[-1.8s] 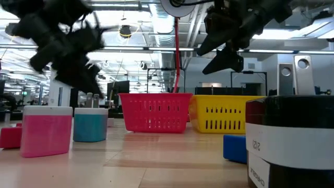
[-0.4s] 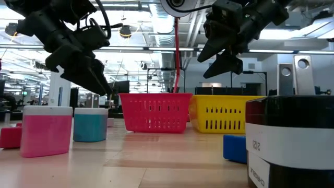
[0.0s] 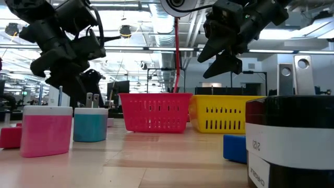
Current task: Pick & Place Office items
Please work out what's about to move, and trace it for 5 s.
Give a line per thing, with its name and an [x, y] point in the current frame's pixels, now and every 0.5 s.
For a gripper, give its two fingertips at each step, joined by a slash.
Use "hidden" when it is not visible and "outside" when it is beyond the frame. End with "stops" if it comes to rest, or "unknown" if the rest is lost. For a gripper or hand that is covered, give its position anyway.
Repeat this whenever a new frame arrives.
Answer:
flat white plastic case: [101, 122] [101, 122] [101, 122] [102, 115] [103, 108] [125, 74] [156, 64] [165, 60] [167, 60] [176, 64] [195, 72]
robot's left gripper: [102, 105]/[89, 105] [98, 114]/[83, 113] [96, 122]/[83, 124] [96, 126]/[87, 129] [97, 116]/[90, 118] [122, 75]/[115, 74] [155, 68]/[148, 70] [160, 66]/[153, 68] [161, 64]/[153, 67] [150, 60]/[138, 60] [127, 42]/[114, 35]
robot's right gripper: [199, 62]/[204, 76] [199, 62]/[204, 76] [199, 62]/[204, 76] [199, 62]/[204, 76] [195, 57]/[201, 73] [184, 39]/[190, 61] [174, 45]/[181, 68] [158, 44]/[164, 70] [161, 57]/[162, 63] [164, 57]/[165, 62] [208, 61]/[208, 64]

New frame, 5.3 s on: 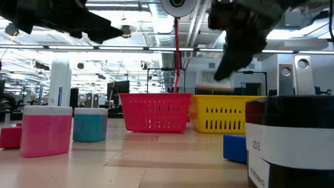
flat white plastic case: [215, 81] [223, 90] [224, 93] [223, 103] [222, 116] [222, 119] [223, 122] stops
robot's right gripper: [217, 79]/[216, 81] [225, 90]/[224, 91] [226, 96]/[225, 96] [225, 110]/[224, 110] [227, 118]/[225, 117] [226, 117]/[224, 116] [222, 110]/[220, 110] [224, 111]/[221, 111] [223, 110]/[220, 110] [221, 99]/[218, 99] [234, 87]/[230, 90]

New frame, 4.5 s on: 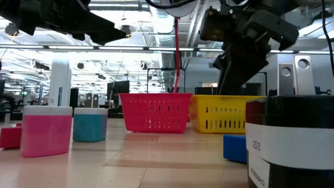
robot's left gripper: [126, 35]/[115, 27] [126, 35]/[114, 27] [126, 35]/[114, 27] [126, 35]/[114, 27] [125, 38]/[114, 27] [86, 61]/[68, 45] outside outside outside [1, 124]/outside outside
robot's right gripper: [221, 99]/[218, 99] [234, 87]/[230, 90] [240, 46]/[223, 68] [290, 15]/[250, 54] outside/[315, 80] [296, 67]/[280, 83] [262, 73]/[255, 85] stops

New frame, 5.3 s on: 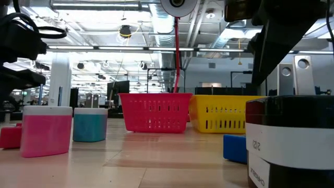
white wall charger: hidden hidden [19, 87] [121, 55] [153, 76] [153, 110] [149, 120] stops
robot's left gripper: outside outside [36, 93]/[20, 87] [131, 56]/[124, 51] [161, 78]/[158, 76] [159, 105]/[157, 104] [157, 112]/[155, 112] [158, 110]/[155, 110] [148, 85]/[144, 82] [92, 79]/[67, 65] [28, 90]/outside
robot's right gripper: [264, 74]/[255, 85] [264, 74]/[255, 85] [264, 74]/[256, 85] [265, 76]/[257, 86] [271, 77]/[261, 87] [273, 78]/[261, 87] [272, 77]/[261, 87] [270, 76]/[259, 86] [269, 75]/[259, 86] [268, 75]/[257, 85] [260, 73]/[252, 85]

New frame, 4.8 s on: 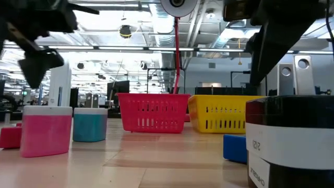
teal wall charger: hidden hidden hidden hidden hidden hidden [2, 108] [121, 64] [161, 78] [164, 105] [161, 114]
robot's left gripper: [37, 87]/outside outside outside outside outside outside [2, 111]/outside [126, 66]/[121, 62] [164, 79]/[162, 78] [168, 102]/[166, 103] [166, 106]/[164, 108]
robot's right gripper: [261, 74]/[253, 85] [256, 75]/[250, 85] [252, 78]/[248, 87] [252, 78]/[248, 87] [252, 78]/[248, 87] [252, 78]/[248, 87] [253, 78]/[248, 87] [272, 81]/[264, 90] stops

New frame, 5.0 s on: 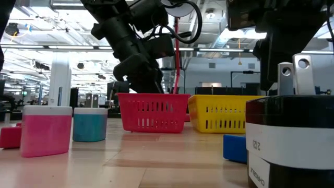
teal wall charger: [161, 114] [161, 116] [160, 121] stops
small black item: hidden hidden hidden hidden hidden hidden hidden hidden hidden [329, 90] [239, 28]
robot's left gripper: [166, 106]/[164, 108] [166, 106]/[164, 108] [166, 101]/[163, 102] [157, 60]/[152, 54] [158, 43]/[153, 34] [163, 33]/[159, 22] [164, 30]/[160, 19] [164, 29]/[161, 17] [165, 27]/[162, 15] [165, 27]/[162, 15] [164, 17]/[154, 10]
robot's right gripper: [272, 82]/[264, 90] [271, 82]/[264, 90] [273, 83]/[265, 90] outside/[319, 78] outside outside outside outside outside outside [233, 24]/[232, 40]

